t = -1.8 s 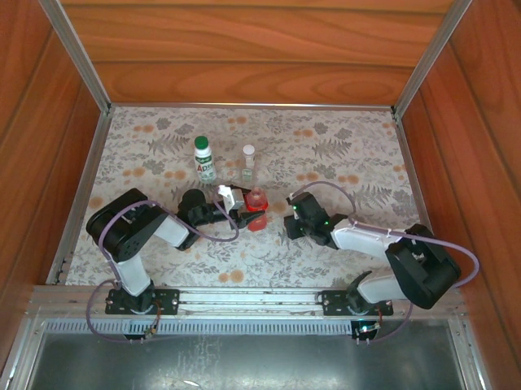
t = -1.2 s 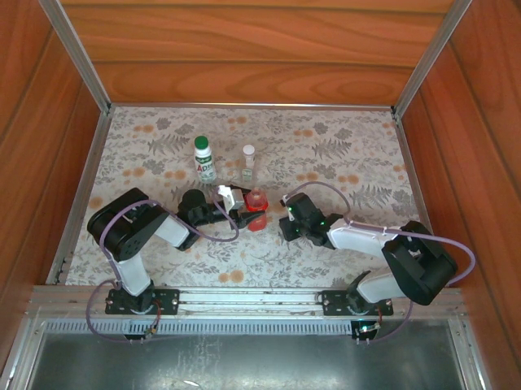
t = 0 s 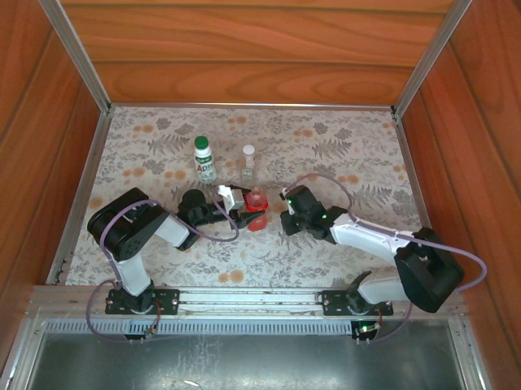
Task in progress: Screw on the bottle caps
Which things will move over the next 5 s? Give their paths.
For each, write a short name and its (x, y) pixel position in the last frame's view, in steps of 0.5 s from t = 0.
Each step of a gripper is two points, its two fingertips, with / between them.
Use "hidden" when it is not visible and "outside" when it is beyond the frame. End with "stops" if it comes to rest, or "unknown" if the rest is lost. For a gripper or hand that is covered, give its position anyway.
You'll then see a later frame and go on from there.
orange bottle cap: hidden hidden (281, 224) (281, 225) (281, 225) (281, 225) (282, 221) (288, 194) (292, 173) stops
robot's left gripper: (259, 194)/(264, 212) (259, 194)/(264, 212) (259, 194)/(264, 212) (259, 194)/(264, 213) (258, 198)/(263, 217) (255, 197)/(262, 222) (247, 188)/(258, 216) (261, 162)/(280, 190) (285, 168)/(297, 185) (290, 173)/(295, 179) (291, 173)/(293, 176)
robot's right gripper: (283, 218)/(291, 215) (281, 198)/(291, 195) (282, 203)/(294, 198) (278, 214)/(288, 212) (279, 222)/(288, 220) (283, 225)/(288, 224) (287, 220)/(287, 220) (297, 185)/(297, 185) (297, 172)/(297, 172) (294, 175)/(294, 175) (294, 178)/(304, 173)

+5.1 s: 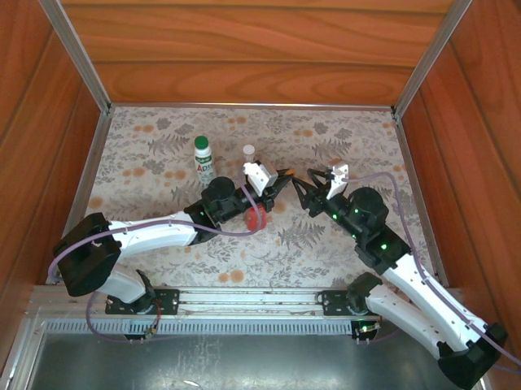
orange bottle cap: (290, 172) (289, 191) hidden hidden hidden hidden (290, 243) stops
robot's left gripper: (290, 172)/(292, 175) (288, 182)/(289, 186) (298, 219)/(298, 222) (297, 235)/(296, 237) (295, 241)/(293, 243) (296, 241)/(293, 245) (290, 246)/(285, 254) (287, 237)/(284, 254) (256, 201)/(267, 228) (232, 191)/(252, 216) (241, 191)/(258, 216)
robot's right gripper: (294, 178)/(308, 171) (305, 176)/(327, 172) (318, 175)/(340, 177) (331, 176)/(355, 180) (332, 178)/(356, 183) (331, 179)/(355, 183) (330, 179)/(354, 183) (321, 183)/(344, 186) (301, 202)/(327, 199) (293, 211)/(317, 205) (294, 210)/(319, 204)

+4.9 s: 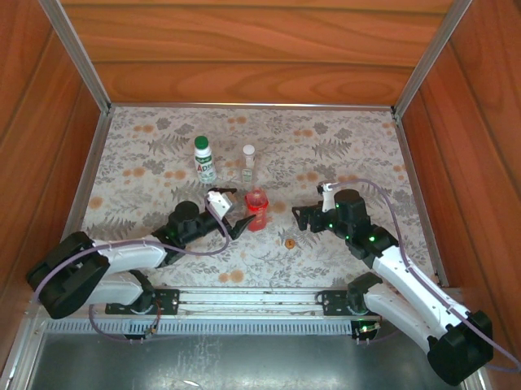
robot's left gripper: (238, 191)/(255, 216) (250, 191)/(263, 214) (255, 191)/(264, 208) stops
robot's right gripper: (293, 210)/(317, 204) (296, 210)/(322, 205) (297, 210)/(322, 205) (296, 212)/(322, 207) (290, 228)/(314, 220) (288, 246)/(302, 238) (285, 244)/(297, 238) (285, 243)/(294, 239) (285, 244)/(295, 239) (287, 244)/(295, 240) (284, 233)/(291, 230)

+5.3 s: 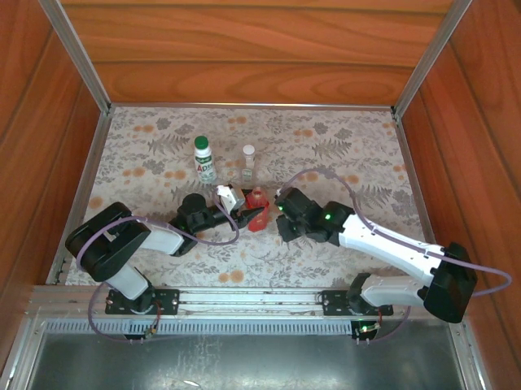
robot's right gripper: (282, 223)/(290, 220) (274, 204)/(282, 199) (258, 187)/(265, 182) (256, 188)/(264, 182) (255, 192)/(263, 186) (256, 193)/(263, 188) (256, 195)/(262, 188) (256, 194)/(262, 188) (256, 194)/(263, 188) (256, 195)/(264, 189) (254, 198)/(265, 190)

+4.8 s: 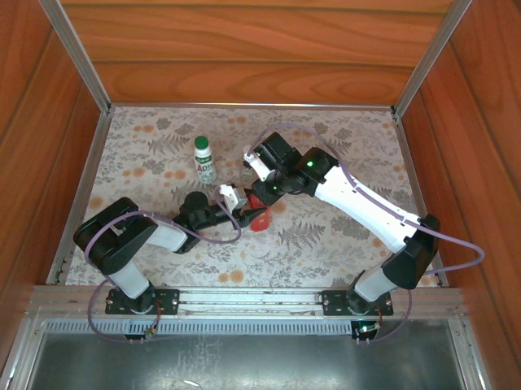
robot's right gripper: (255, 196)/(263, 189) (252, 206)/(269, 193) (259, 190)/(270, 184) (261, 191)/(266, 188) (261, 194)/(267, 190) (261, 193)/(269, 189) (261, 189)/(269, 185) stops

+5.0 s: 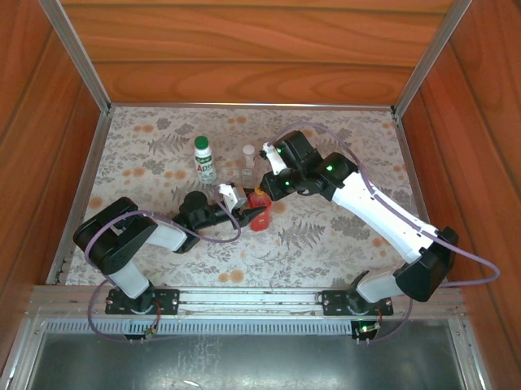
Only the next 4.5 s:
red-labelled bottle: (260, 210) (260, 210) (260, 210) (260, 210) (260, 210) (260, 210) (260, 210) (260, 210) (260, 216) (259, 224)
robot's left gripper: (259, 192)/(265, 207) (259, 192)/(265, 207) (259, 192)/(265, 207) (259, 192)/(265, 207) (259, 192)/(265, 207) (259, 192)/(265, 207) (259, 192)/(266, 207) (260, 193)/(266, 208) (260, 197)/(264, 213) (262, 204)/(263, 219)
robot's right gripper: (263, 187)/(268, 185) (260, 187)/(269, 182) (251, 190)/(263, 180) (254, 191)/(262, 185) (255, 191)/(261, 185) (255, 191)/(261, 186) (255, 189)/(263, 185) (251, 189)/(267, 181) (265, 180)/(278, 169) (264, 192)/(270, 176)

